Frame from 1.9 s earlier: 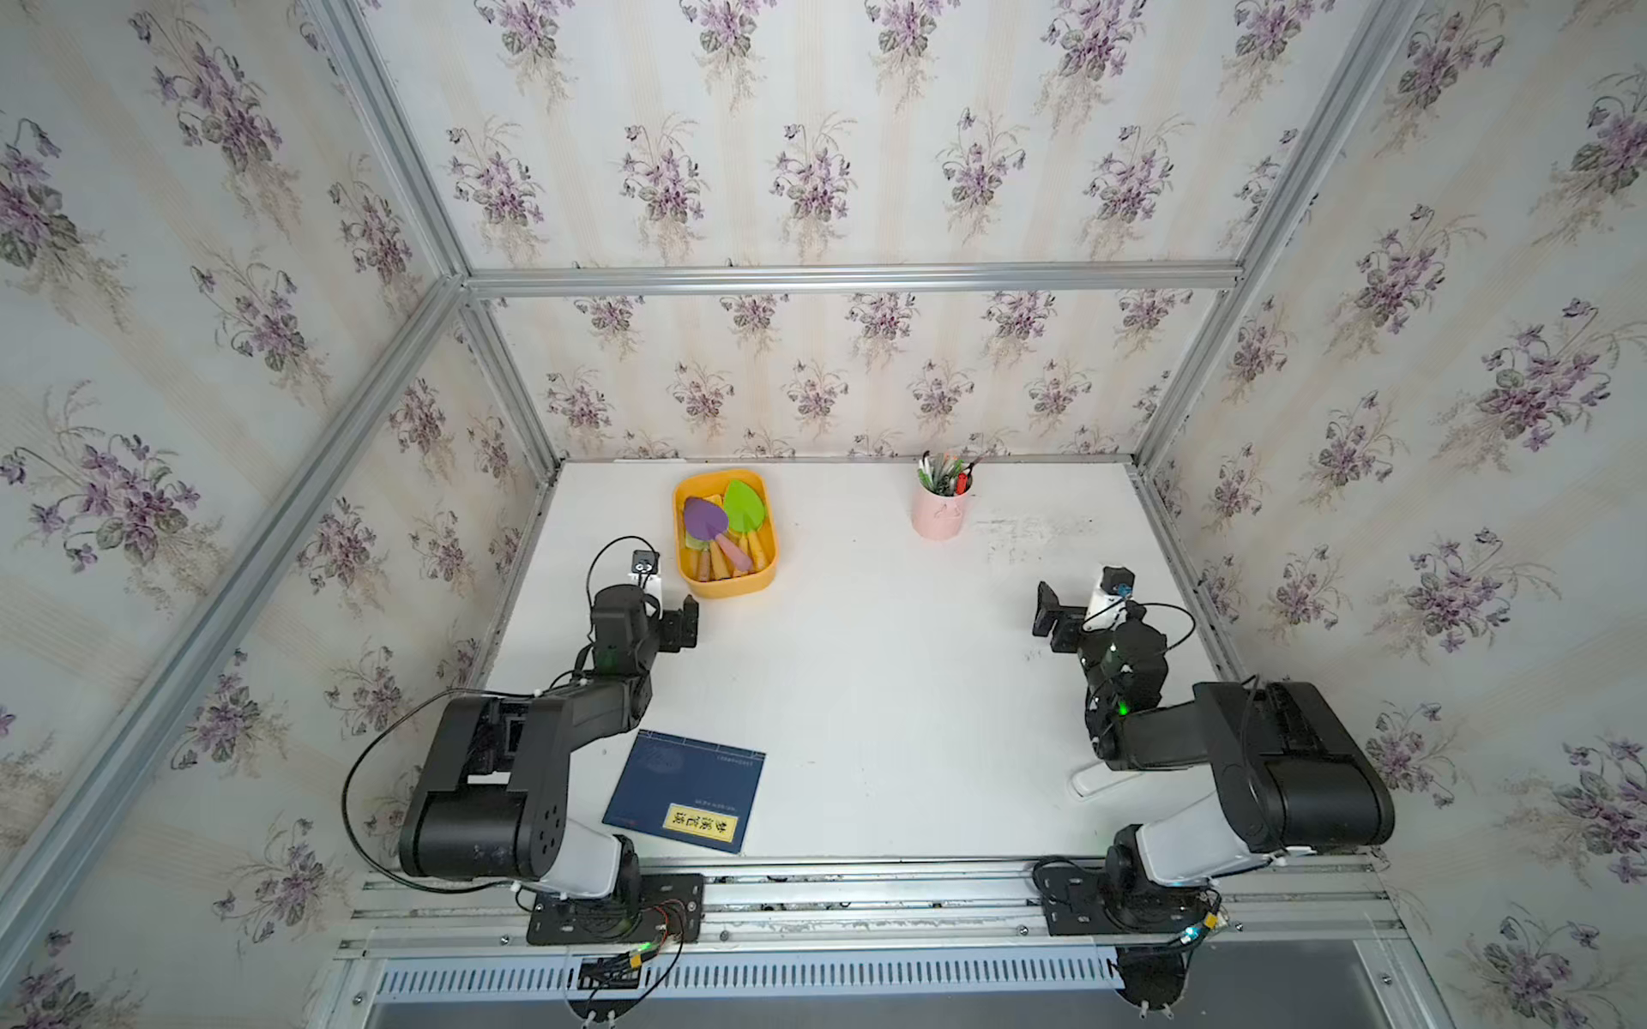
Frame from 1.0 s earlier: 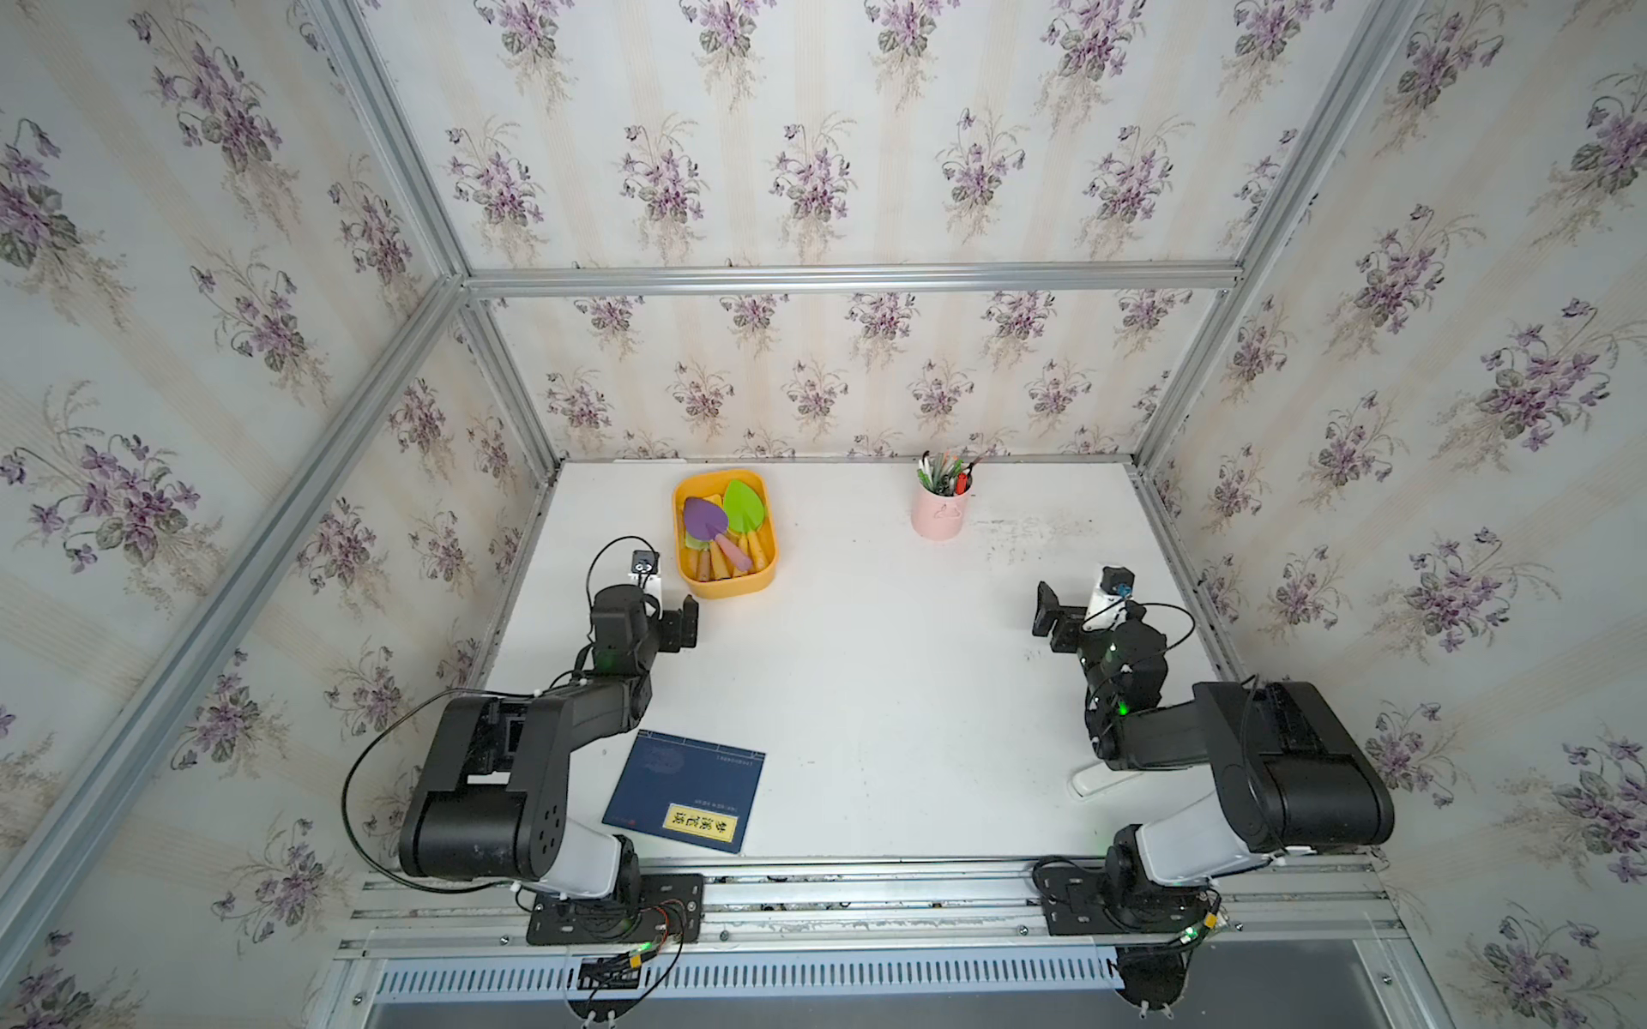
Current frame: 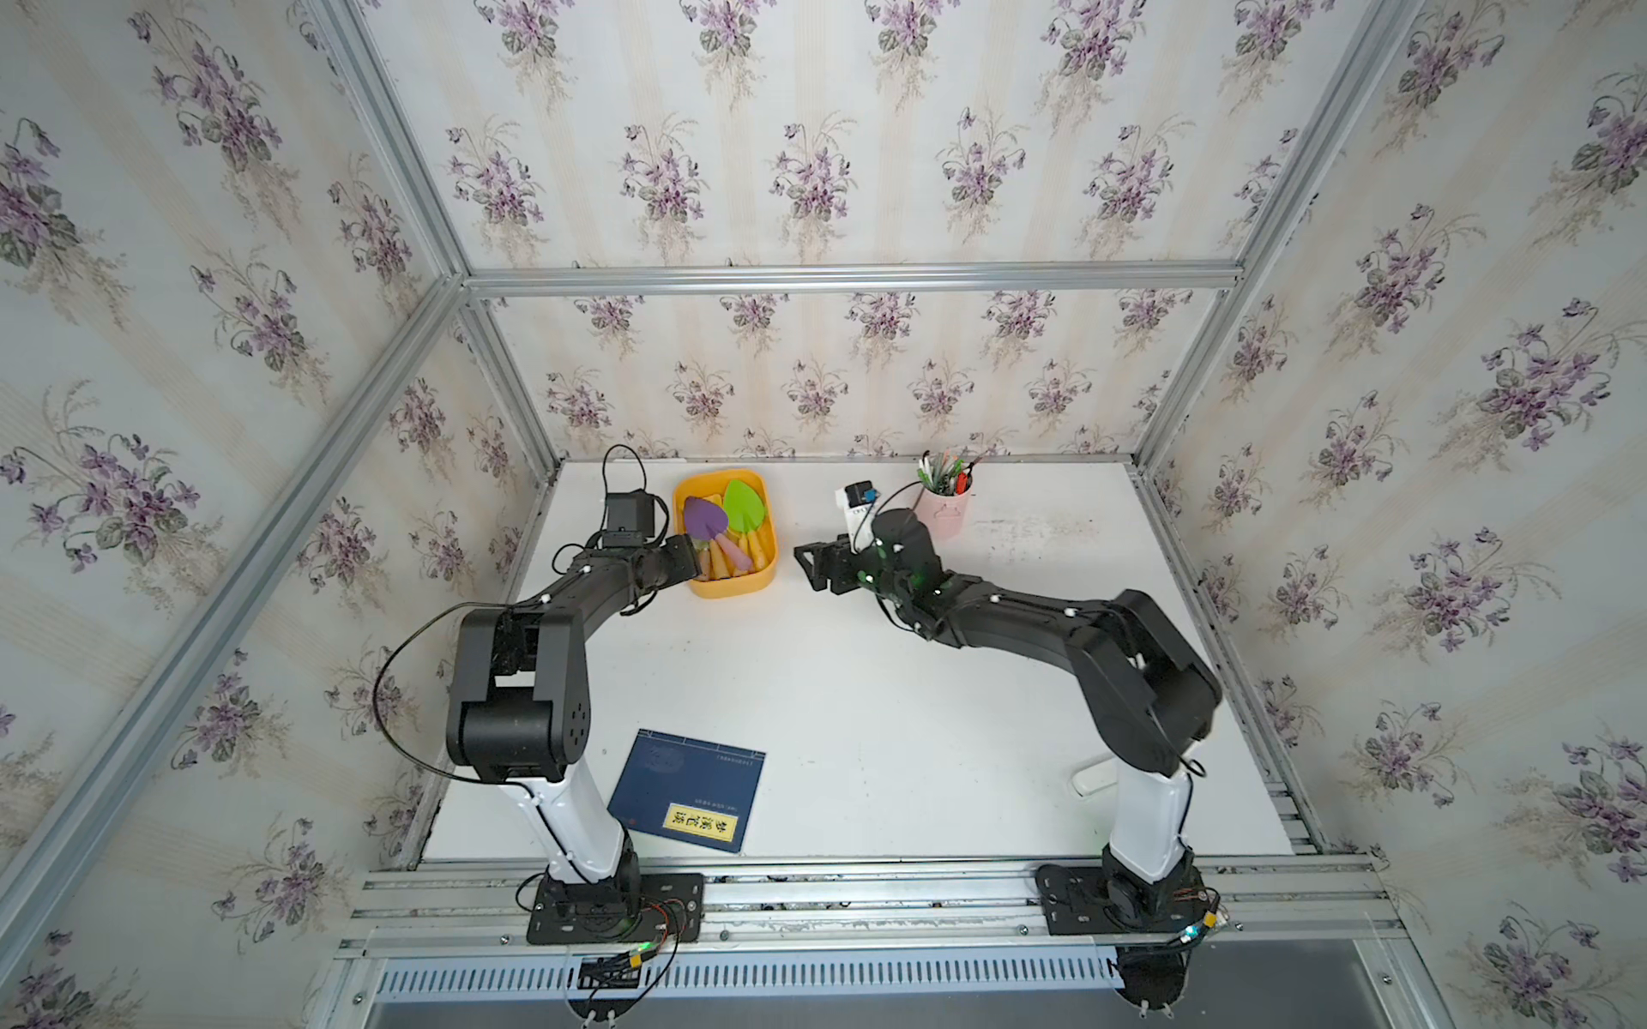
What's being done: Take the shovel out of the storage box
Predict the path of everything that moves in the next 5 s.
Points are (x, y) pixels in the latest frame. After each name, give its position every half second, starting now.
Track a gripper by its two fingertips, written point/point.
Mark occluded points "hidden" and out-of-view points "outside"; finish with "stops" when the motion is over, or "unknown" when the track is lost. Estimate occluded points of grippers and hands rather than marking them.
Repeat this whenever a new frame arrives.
orange storage box: (726, 533) (726, 533) (732, 539) (745, 596) (749, 622) stops
purple shovel with pink handle: (715, 533) (715, 533) (722, 539) (734, 594) (738, 620) (739, 623) (739, 623) (739, 623) (734, 616) (776, 566) (846, 579)
yellow square shovel with blue tip: (713, 533) (713, 533) (717, 539) (729, 596) (733, 622) stops
green shovel with yellow handle: (746, 520) (746, 520) (753, 526) (770, 583) (774, 609) stops
yellow square shovel with blue tip: (733, 533) (733, 533) (740, 539) (757, 598) (761, 627) (762, 630) hidden hidden (762, 630) stops
pale green shovel with wooden handle: (705, 543) (705, 543) (709, 551) (719, 611) (723, 640) stops
robot's left gripper: (661, 569)/(694, 557) (675, 570)/(692, 563) (688, 574)/(693, 571) (695, 634)/(701, 631) (700, 672)/(708, 669) (690, 679)/(712, 670) (683, 666)/(713, 649) (688, 664)/(716, 648) (686, 652)/(714, 636) (722, 598)/(755, 576) (796, 580)/(829, 559)
robot's right gripper: (796, 552)/(836, 540) (763, 552)/(785, 547) (769, 560)/(779, 558) (783, 625)/(795, 623) (789, 662)/(804, 659) (790, 658)/(819, 652) (735, 640)/(766, 625) (737, 654)/(761, 641) (745, 647)/(758, 641) (796, 593)/(811, 590) (878, 598)/(892, 598)

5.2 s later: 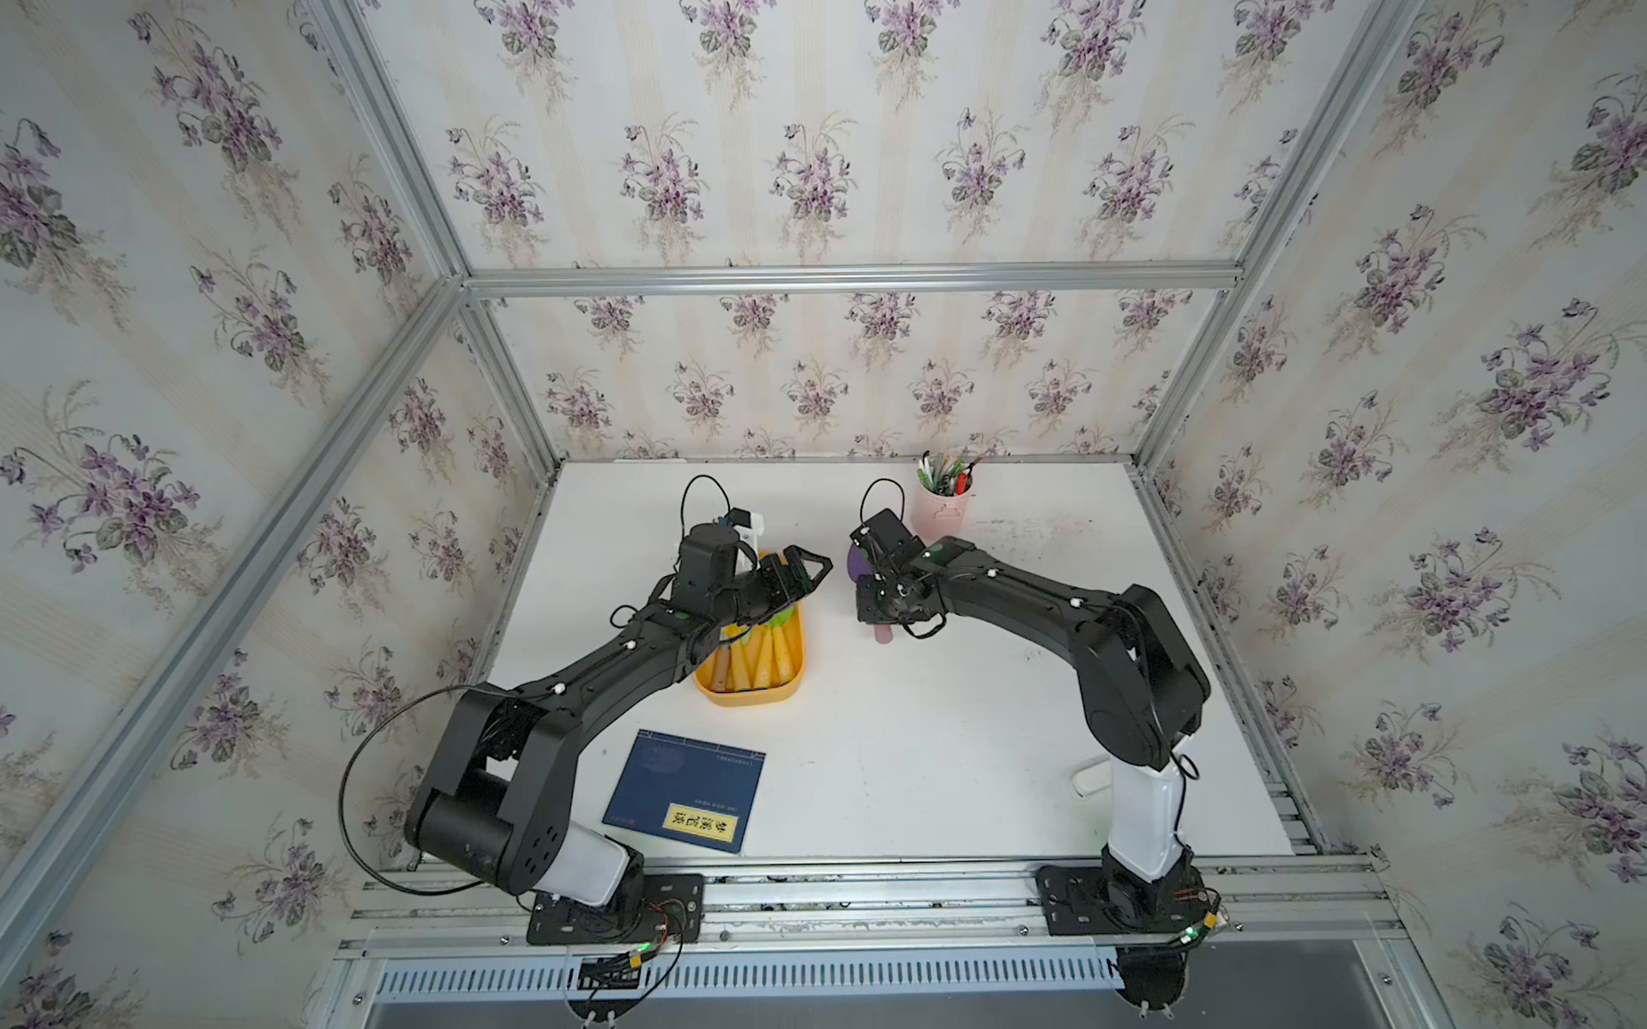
yellow square shovel with blue tip: (733, 625) (733, 625) (733, 625) (733, 625) (733, 625) (733, 625) (733, 625) (733, 625) (744, 621) (824, 598) (899, 582)
robot's left gripper: (796, 586)/(830, 564) (790, 595)/(826, 574) (789, 597)/(826, 577) (787, 603)/(824, 582) (735, 593)/(772, 571) (677, 645)/(700, 622) (678, 653)/(699, 630) (679, 653)/(700, 630) (680, 650)/(701, 627) (702, 627)/(733, 595) (807, 599)/(842, 574)
robot's right gripper: (869, 608)/(883, 608) (864, 623)/(878, 623) (864, 622)/(878, 622) (860, 625)/(881, 625) (847, 602)/(879, 601) (726, 630)/(755, 623) (720, 647)/(746, 641) (728, 645)/(745, 641) (731, 639)/(741, 637) (768, 600)/(778, 599) (903, 602)/(913, 603)

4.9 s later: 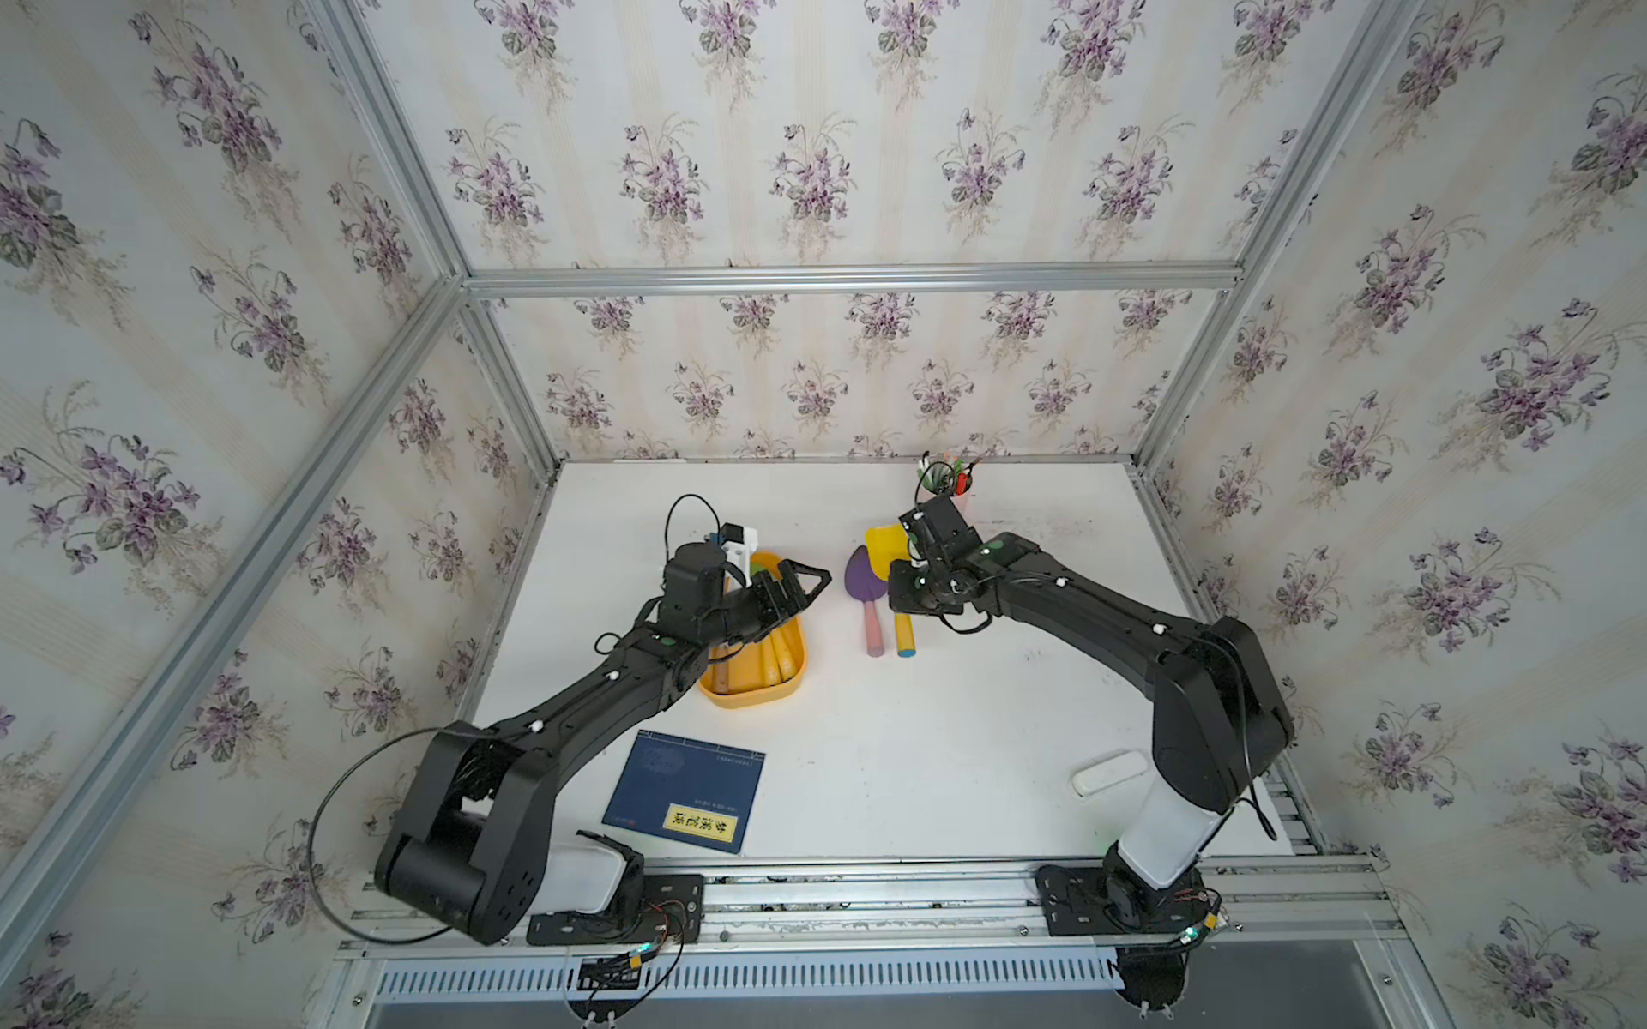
yellow square shovel with blue tip: (893, 579) (930, 598) (918, 601) stops
robot's left gripper: (794, 601)/(828, 576) (846, 600)/(882, 577) (847, 605)/(884, 583) (851, 606)/(889, 586) (854, 607)/(894, 586) (839, 595)/(878, 575) (717, 615)/(753, 590) (695, 646)/(733, 619) (699, 647)/(736, 622) (698, 635)/(735, 610) (690, 651)/(721, 628)
robot's right gripper: (890, 597)/(901, 598) (926, 615)/(936, 617) (918, 618)/(928, 620) (914, 609)/(924, 611) (907, 606)/(928, 610) (909, 585)/(933, 588) (781, 600)/(803, 596) (752, 637)/(773, 632) stops

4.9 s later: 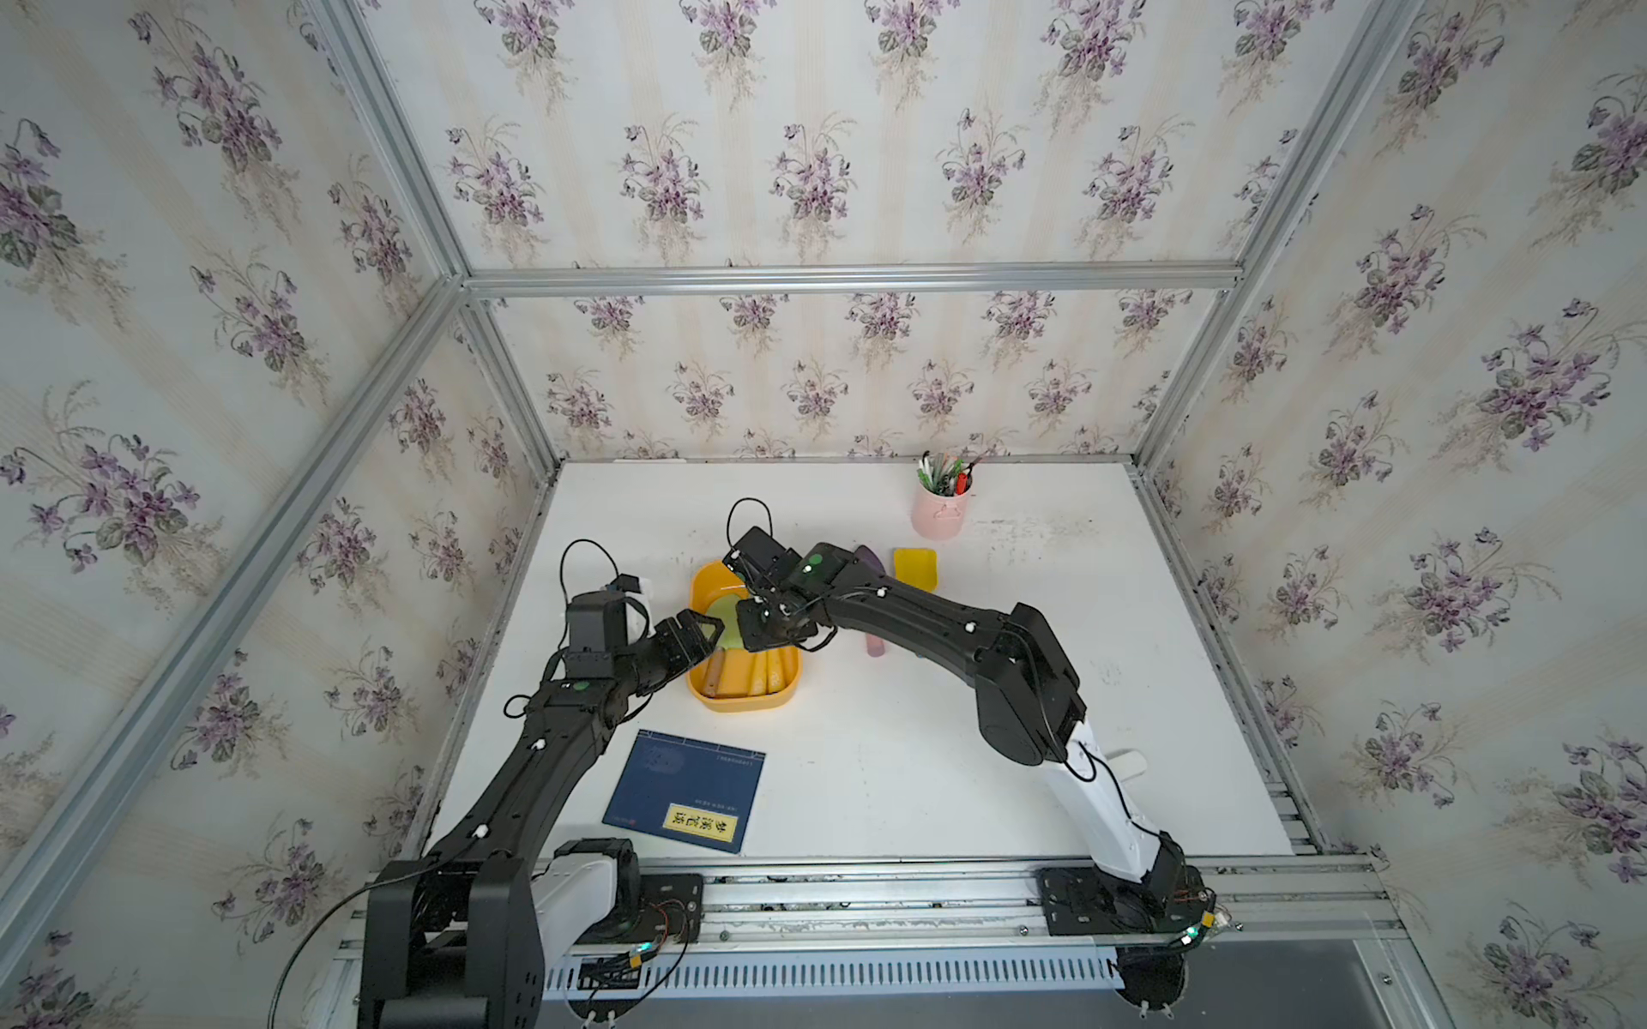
green shovel with yellow handle: (762, 623) (762, 625) (770, 628) (772, 630) (777, 633) (777, 621) (897, 582) (976, 600) stops
robot's left gripper: (688, 649)/(721, 625) (703, 659)/(733, 637) (710, 654)/(739, 632) (712, 657)/(741, 635) (714, 654)/(743, 632) (722, 649)/(751, 627) (829, 595)/(855, 577) (899, 599)/(933, 582) stops
robot's right gripper: (749, 637)/(771, 633) (759, 644)/(781, 641) (777, 645)/(797, 641) (777, 645)/(792, 642) (781, 648)/(793, 645) (779, 630)/(790, 627) (891, 597)/(902, 597) (973, 615)/(984, 617) stops

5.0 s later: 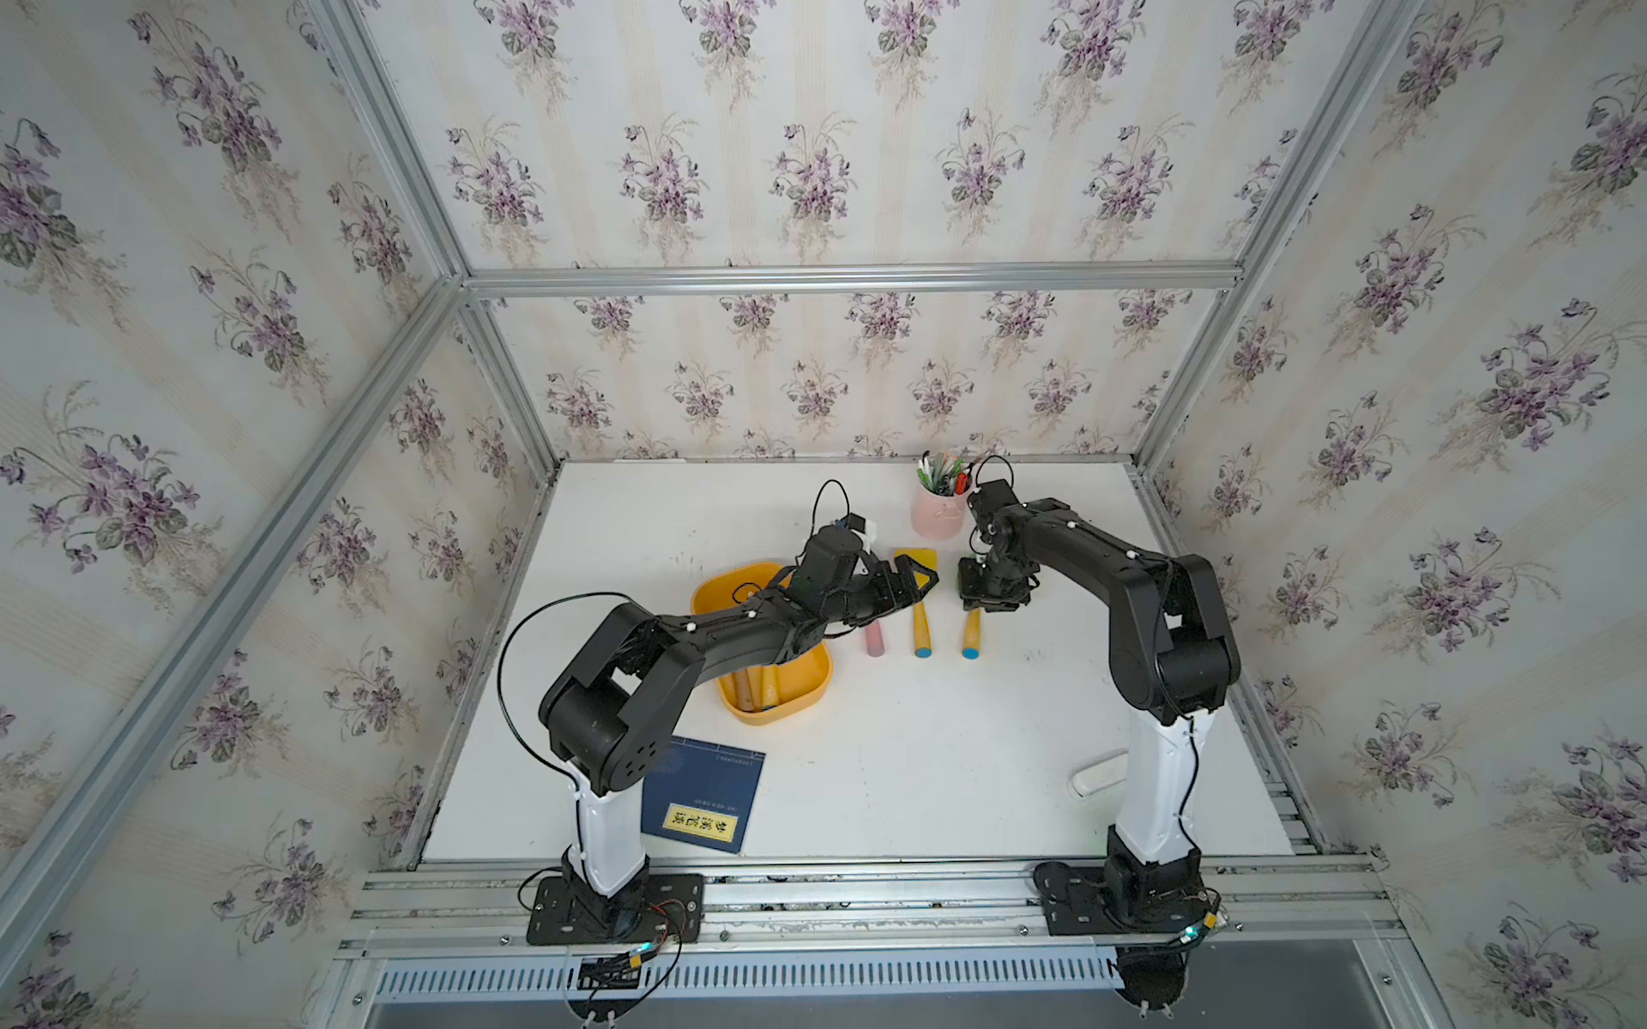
yellow square shovel with blue tip: (764, 643) (764, 643) (764, 643) (764, 643) (764, 643) (764, 643) (762, 638) (800, 585) (875, 588) (952, 595) (1029, 602)
robot's left gripper: (898, 595)/(937, 577) (865, 585)/(904, 567) (728, 618)/(760, 598) (702, 661)/(727, 636) (704, 660)/(730, 636) (705, 659)/(732, 636) (708, 655)/(734, 631) (726, 625)/(748, 596) (839, 584)/(873, 563) (907, 583)/(945, 566) (917, 600)/(956, 580)
robot's right gripper: (967, 607)/(987, 609) (966, 586)/(986, 589) (808, 608)/(829, 606) (762, 648)/(783, 644) (761, 661)/(782, 657) (762, 663)/(775, 661) (763, 659)/(771, 658) (792, 599)/(801, 599) (967, 582)/(977, 584) (1034, 611)/(1043, 613) (1030, 614)/(1039, 616)

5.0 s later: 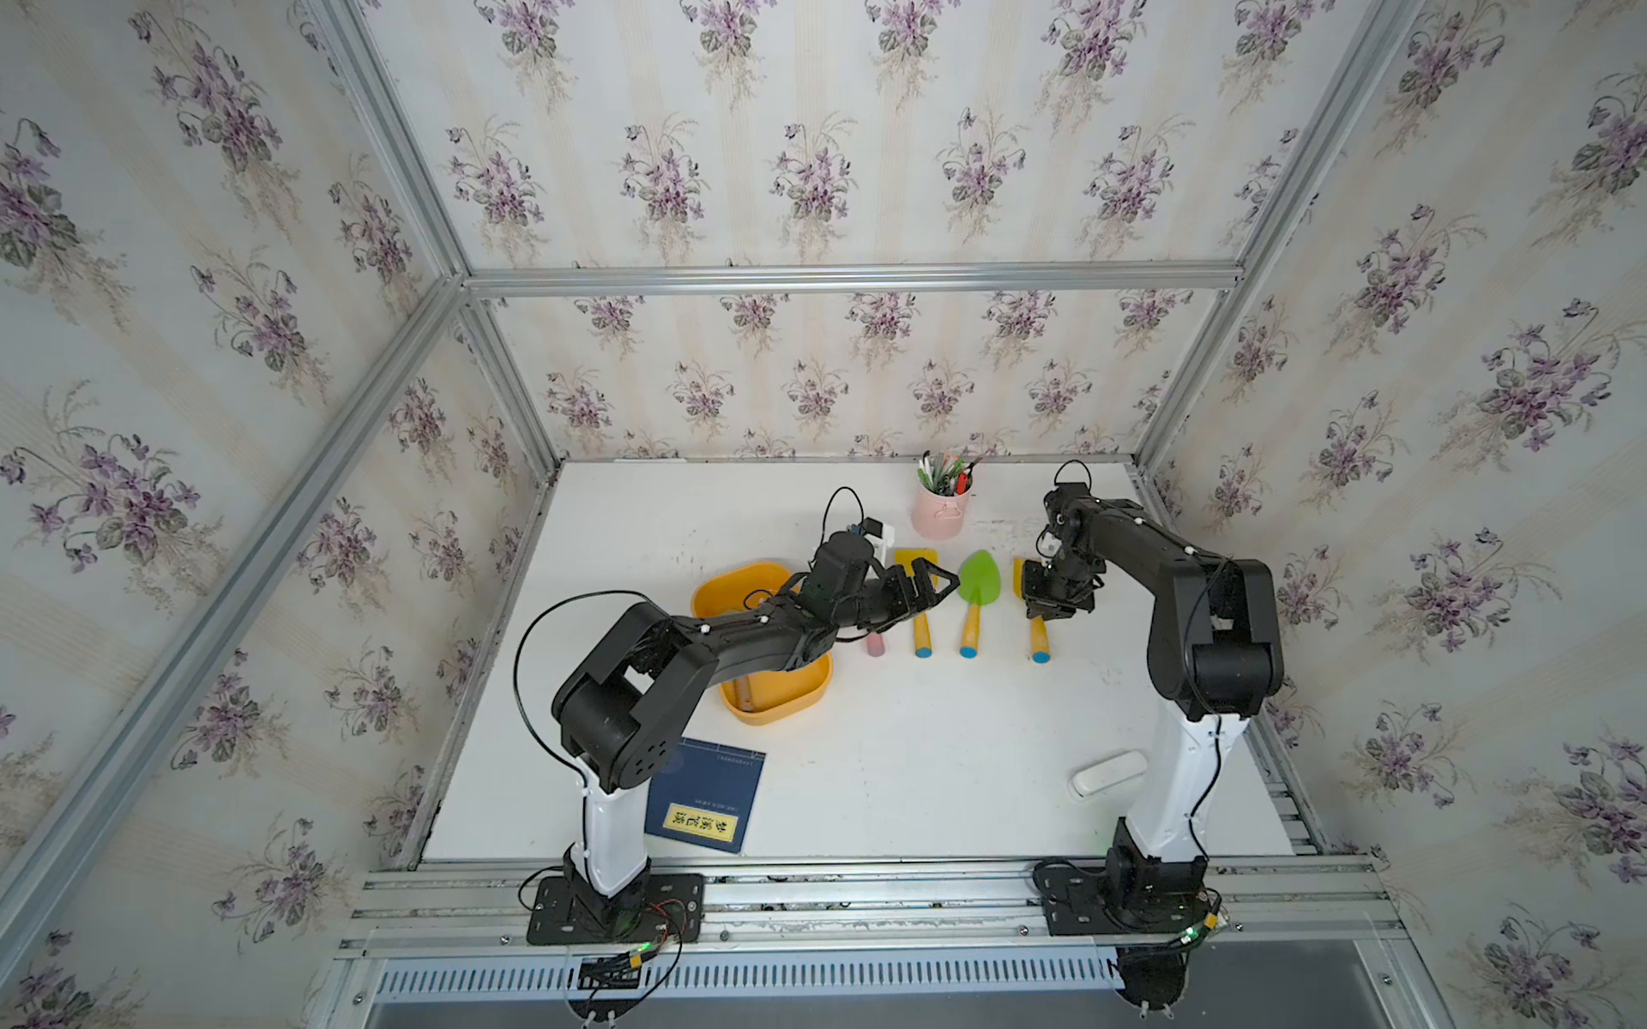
robot's left gripper: (918, 600)/(956, 580) (924, 603)/(963, 582) (928, 601)/(967, 581) (932, 598)/(972, 578) (900, 594)/(941, 575) (739, 613)/(781, 593) (688, 675)/(717, 641) (685, 671)/(709, 636) (684, 667)/(708, 634) (685, 667)/(709, 633) (691, 682)/(712, 650)
robot's right gripper: (1030, 615)/(1039, 617) (1029, 617)/(1038, 619) (1027, 617)/(1040, 619) (1027, 615)/(1043, 618) (1002, 577)/(1020, 580) (811, 599)/(826, 596) (753, 652)/(774, 643) (750, 672)/(771, 660) (755, 666)/(770, 657) (770, 658)/(774, 655) (755, 676)/(776, 663)

